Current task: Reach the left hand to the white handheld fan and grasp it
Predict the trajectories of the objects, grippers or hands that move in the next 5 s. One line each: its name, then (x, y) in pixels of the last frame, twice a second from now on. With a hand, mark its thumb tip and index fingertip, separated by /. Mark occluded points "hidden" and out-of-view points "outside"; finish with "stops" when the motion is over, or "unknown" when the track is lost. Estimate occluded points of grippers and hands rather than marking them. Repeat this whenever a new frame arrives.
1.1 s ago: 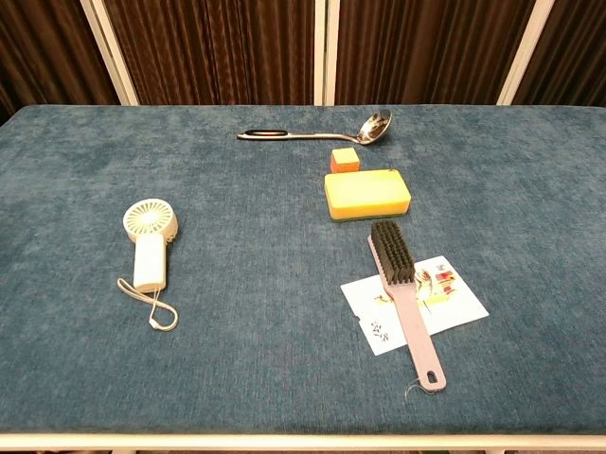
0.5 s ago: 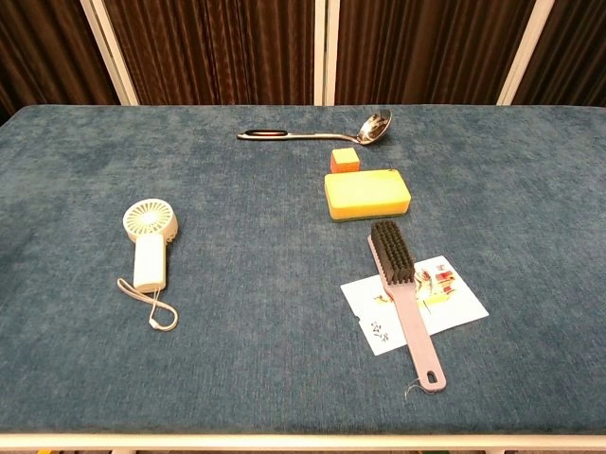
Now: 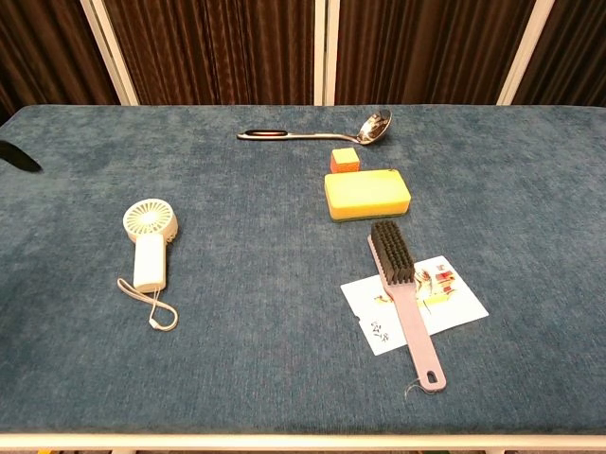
left robot hand: (0, 232)/(42, 170) (62, 282)/(118, 231) (91, 284)/(141, 237) (102, 279)/(149, 235) (105, 277)/(151, 235) (106, 281)/(153, 238) (105, 282)/(151, 239) (102, 281)/(149, 237) (105, 283)/(151, 241) (109, 281)/(155, 237) (104, 263)/(150, 218)

